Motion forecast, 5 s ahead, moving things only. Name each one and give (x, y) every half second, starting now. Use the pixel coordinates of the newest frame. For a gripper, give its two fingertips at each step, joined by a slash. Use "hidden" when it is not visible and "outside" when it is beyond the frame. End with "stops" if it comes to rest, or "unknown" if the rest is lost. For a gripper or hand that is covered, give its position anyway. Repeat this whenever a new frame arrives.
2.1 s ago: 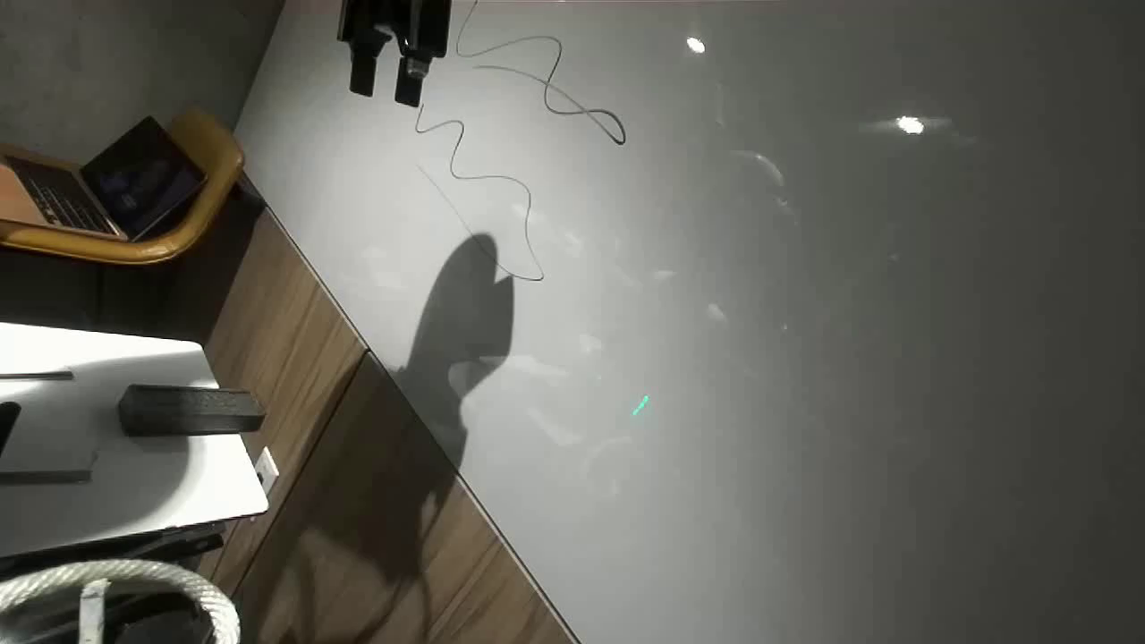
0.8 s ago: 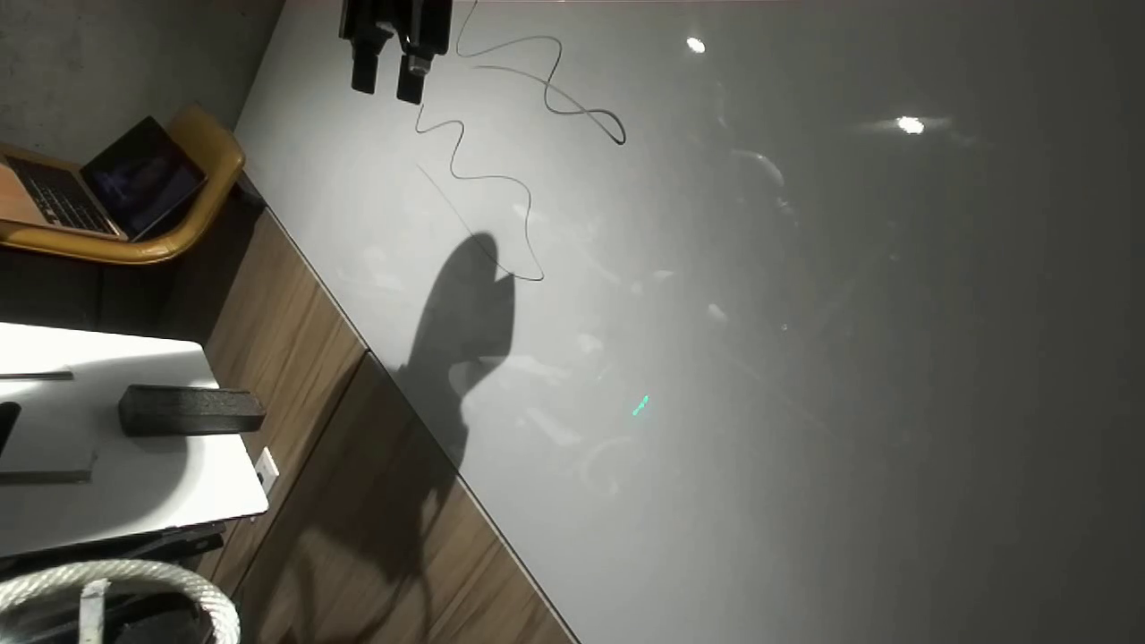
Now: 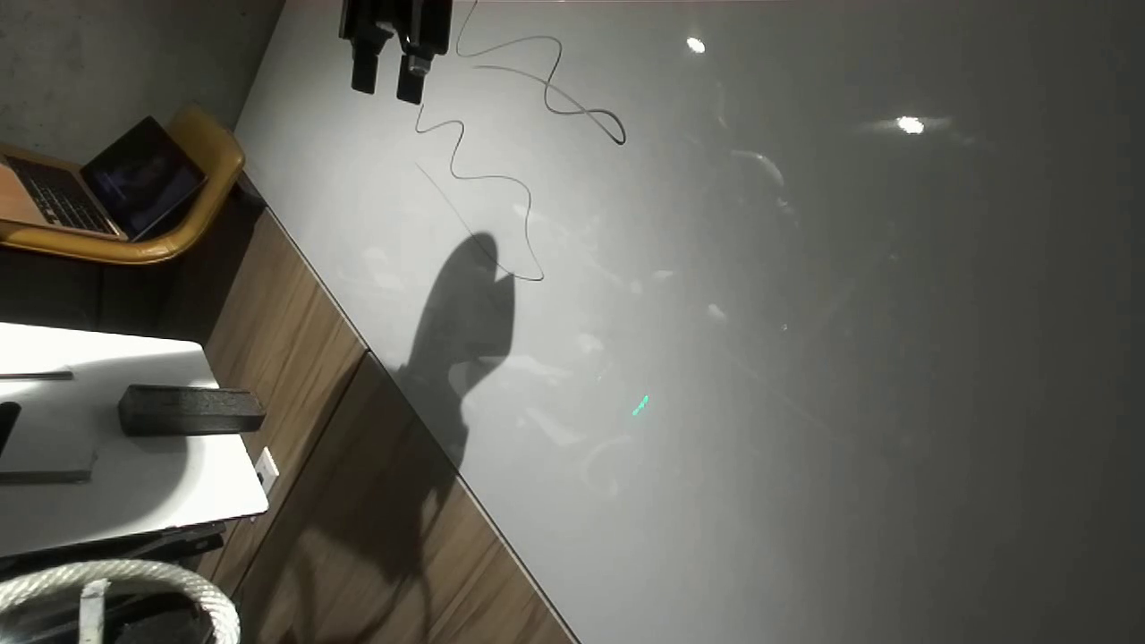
gripper: (410, 101)/(367, 93) (410, 101)/(367, 93) (371, 131)/(331, 116) (297, 231)/(265, 204) (248, 311)/(219, 274) (226, 355)/(201, 315) (202, 397)/(182, 352) (184, 428)/(166, 379) (173, 434)/(160, 401) (186, 424)/(161, 387) (194, 420)/(161, 377)

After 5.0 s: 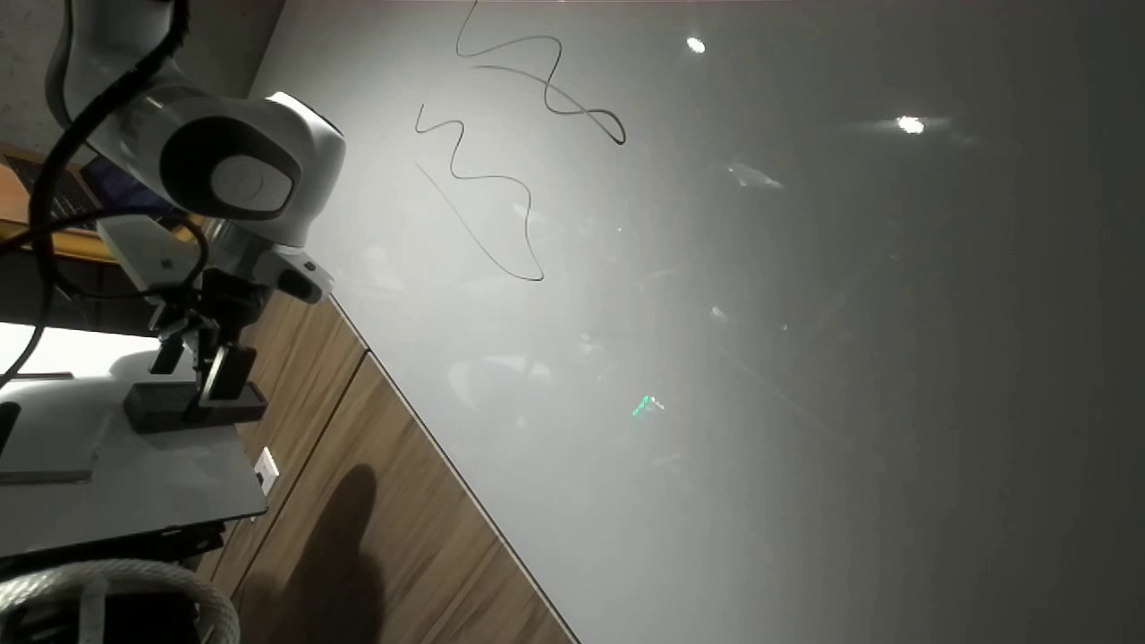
black whiteboard eraser: (195, 406) (195, 406) (195, 406) (244, 337) (301, 258) (368, 147) (422, 80) (442, 54) (441, 53) (440, 51) (450, 54)
gripper: (194, 420)/(161, 377) (202, 416)/(170, 373) (187, 420)/(166, 390) (207, 402)/(189, 378) (297, 268)/(273, 252) (373, 146)/(346, 136) (435, 88)/(408, 82) (486, 22)/(459, 20) (495, 14)/(469, 13) (460, 43)/(436, 42) (461, 53)/(437, 52)

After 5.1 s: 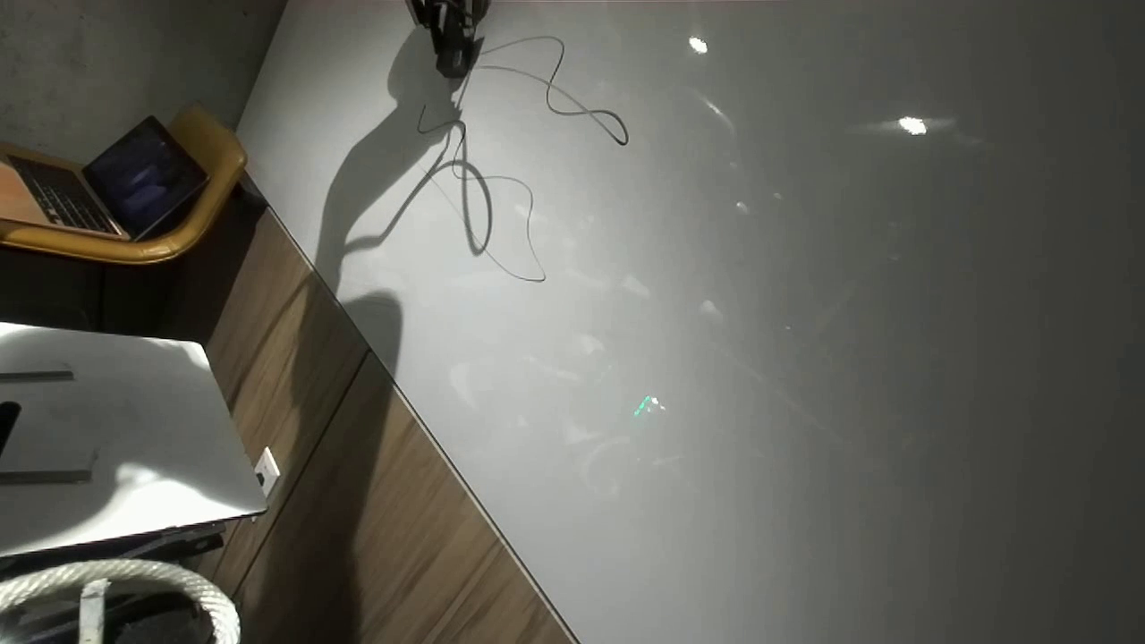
black whiteboard eraser: (454, 55) (517, 87) (632, 121) (692, 167) (647, 148) (578, 104) (515, 64) (464, 93) (419, 120) (411, 134) (427, 147)
gripper: (469, 56)/(445, 56) (529, 80)/(504, 84) (642, 101)/(614, 110) (719, 181)/(685, 183) (672, 152)/(641, 154) (585, 88)/(556, 90) (530, 61)/(502, 64) (499, 79)/(472, 79) (428, 126)/(402, 122) (421, 138)/(396, 134) (440, 149)/(415, 145)

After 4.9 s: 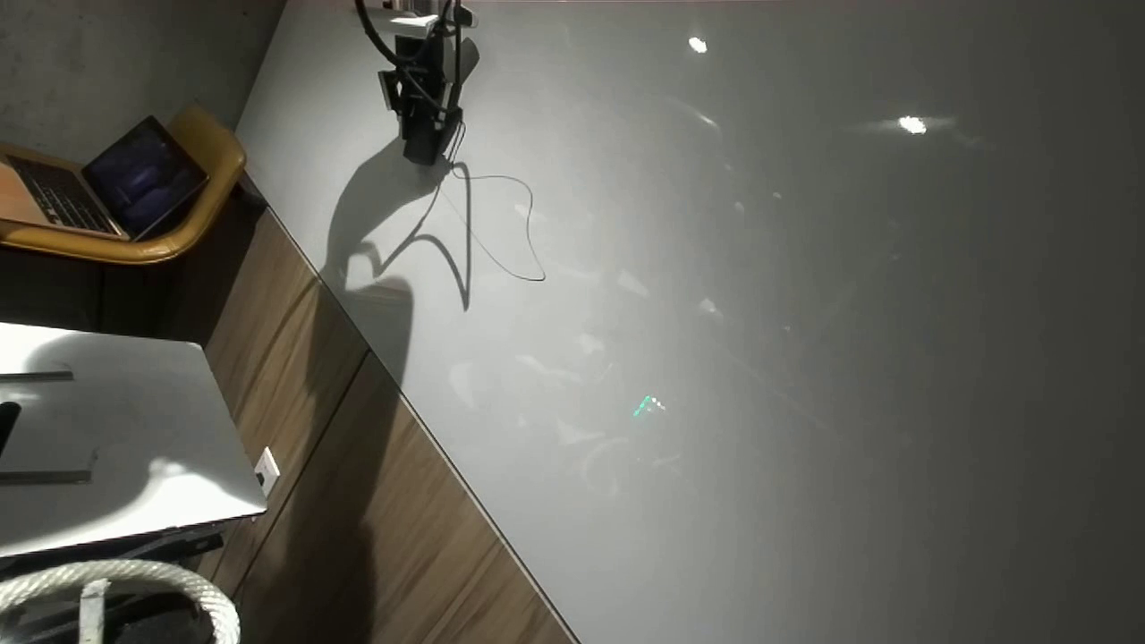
black whiteboard eraser: (422, 143) (460, 175) (513, 214) (560, 255) (533, 260) (479, 214) (431, 186) (415, 183) (417, 192) (467, 245) (529, 289)
gripper: (436, 146)/(411, 142) (470, 177)/(446, 174) (521, 212)/(497, 210) (580, 261)/(556, 260) (546, 267)/(522, 263) (491, 216)/(468, 212) (437, 187)/(415, 182) (409, 178)/(387, 170) (423, 194)/(401, 187) (472, 247)/(448, 241) (557, 302)/(530, 294)

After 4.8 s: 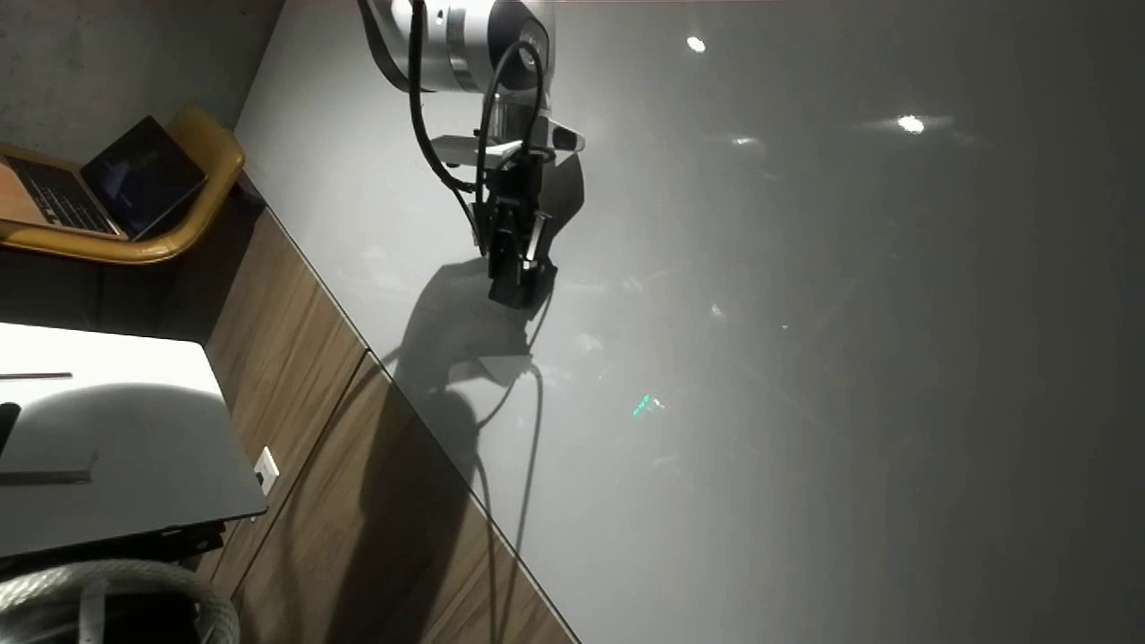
black whiteboard eraser: (513, 283) (552, 298) (506, 261) (454, 221) (429, 182) (406, 142) (400, 129) (395, 117) (397, 122) (423, 161) (458, 223)
gripper: (523, 286)/(498, 279) (565, 303)/(538, 296) (517, 273)/(492, 266) (465, 224)/(441, 219) (429, 182)/(405, 177) (416, 142)/(393, 138) (414, 120)/(391, 116) (404, 115)/(382, 110) (408, 126)/(386, 120) (432, 154)/(409, 150) (448, 239)/(427, 233)

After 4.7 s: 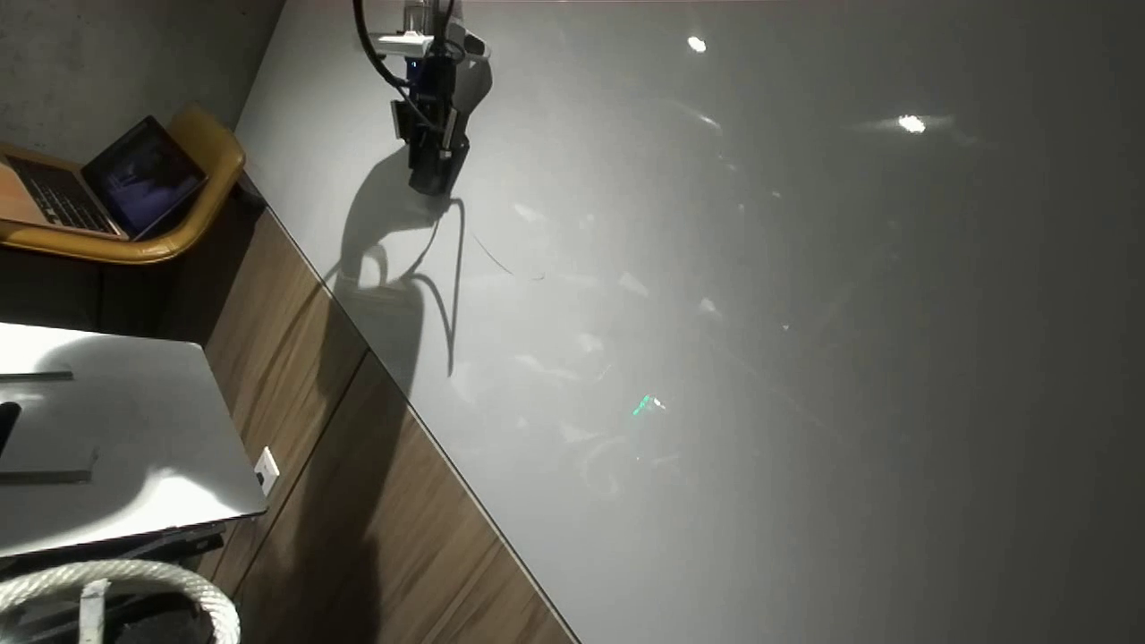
black whiteboard eraser: (431, 173) (471, 248) (508, 294) (539, 297) (568, 301) (522, 275) (464, 237) (453, 221) (483, 242) (513, 263) (519, 242)
gripper: (440, 175)/(418, 171) (459, 274)/(438, 268) (516, 289)/(495, 281) (531, 290)/(510, 282) (580, 304)/(555, 297) (526, 279)/(504, 273) (469, 239)/(448, 235) (460, 216)/(438, 214) (492, 247)/(468, 247) (538, 268)/(511, 269) (533, 246)/(508, 246)

